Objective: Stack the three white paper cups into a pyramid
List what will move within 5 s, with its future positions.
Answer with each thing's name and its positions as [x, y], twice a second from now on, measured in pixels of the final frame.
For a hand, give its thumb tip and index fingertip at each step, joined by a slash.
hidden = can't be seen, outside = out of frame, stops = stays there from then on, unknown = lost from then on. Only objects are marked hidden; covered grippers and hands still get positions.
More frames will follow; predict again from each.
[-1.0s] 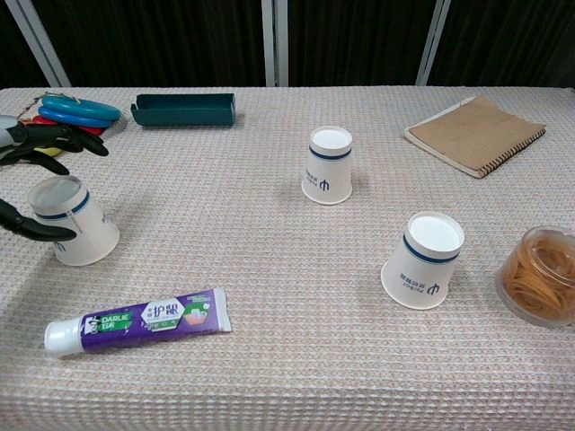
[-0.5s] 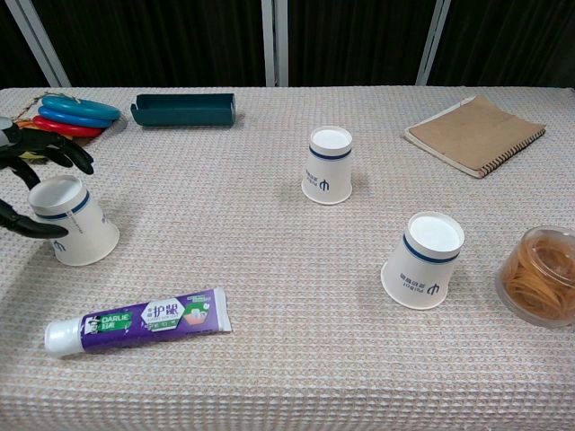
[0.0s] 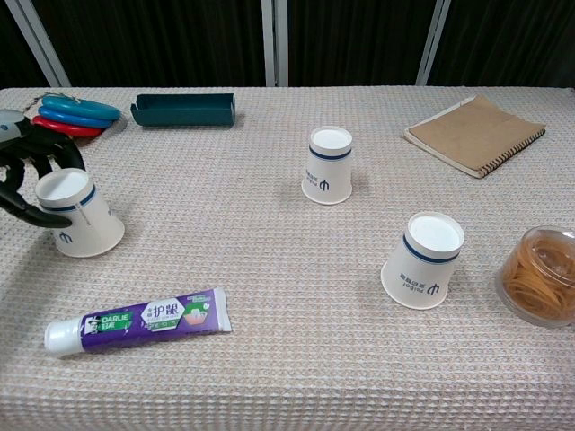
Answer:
white paper cup with blue stripe: [80, 214] [159, 184] [210, 185] [208, 187] [208, 187] [208, 187] [208, 187] [208, 187] [209, 186] [205, 187] [204, 187]
white paper cup with blue stripe: [328, 166] [328, 166] [328, 166] [328, 166] [328, 166] [328, 166] [314, 158] [269, 184] [261, 190] stops
left robot hand: [69, 223]/[82, 173] [150, 191]/[161, 143] [188, 187]/[200, 138] [102, 166]/[125, 93] outside outside outside outside outside outside outside
right robot hand: outside outside outside outside [402, 148]/[353, 73] [343, 164]/[303, 119] [324, 155]/[296, 127] [277, 182]/[247, 152] [267, 190]/[237, 156] [282, 183]/[237, 134] [350, 197]/[286, 127]

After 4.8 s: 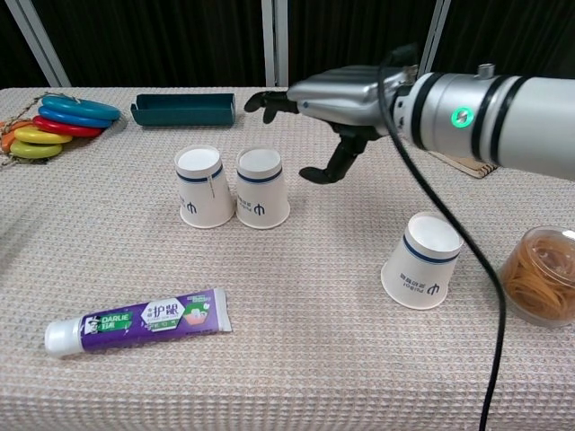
white paper cup with blue stripe: [422, 261] [422, 261] [422, 261] [371, 176] [301, 122] [234, 118] [225, 123] stops
right robot hand: [302, 172]/[247, 109] [422, 235]/[345, 154] [460, 264]/[384, 198] [402, 180]/[345, 129] [322, 124]/[282, 80] [247, 116]/[213, 70] [235, 121]/[201, 76] [237, 125]/[197, 78] [243, 116]/[189, 51] [425, 81]/[436, 22] outside

